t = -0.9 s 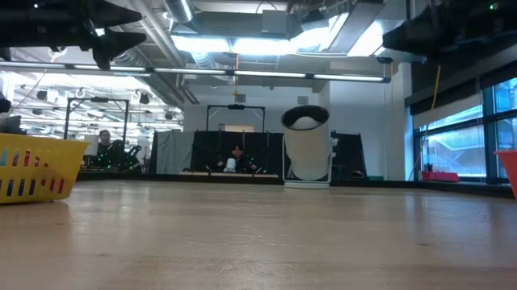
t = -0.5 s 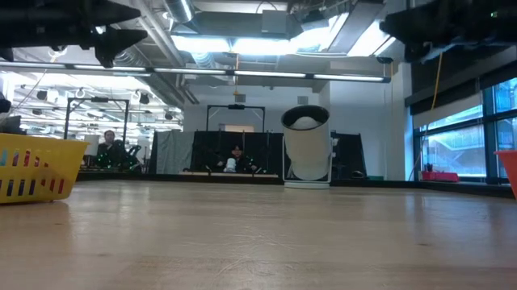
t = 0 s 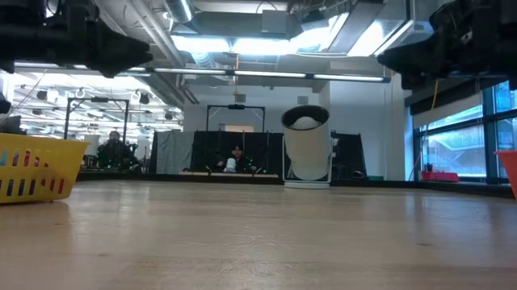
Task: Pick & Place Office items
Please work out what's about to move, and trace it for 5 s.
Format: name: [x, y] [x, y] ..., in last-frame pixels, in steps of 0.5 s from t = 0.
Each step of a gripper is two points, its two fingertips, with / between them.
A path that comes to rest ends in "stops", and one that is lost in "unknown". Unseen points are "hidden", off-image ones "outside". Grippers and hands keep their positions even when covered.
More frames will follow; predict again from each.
robot's left gripper: [154, 57]/[151, 48] [151, 69]/[150, 61] [151, 71]/[150, 64] [151, 72]/[151, 64] stops
robot's right gripper: [382, 54]/[377, 58] [382, 69]/[377, 72] [382, 88]/[379, 90] [374, 95]/[374, 96] [374, 94]/[374, 96] [374, 97]/[374, 99] stops

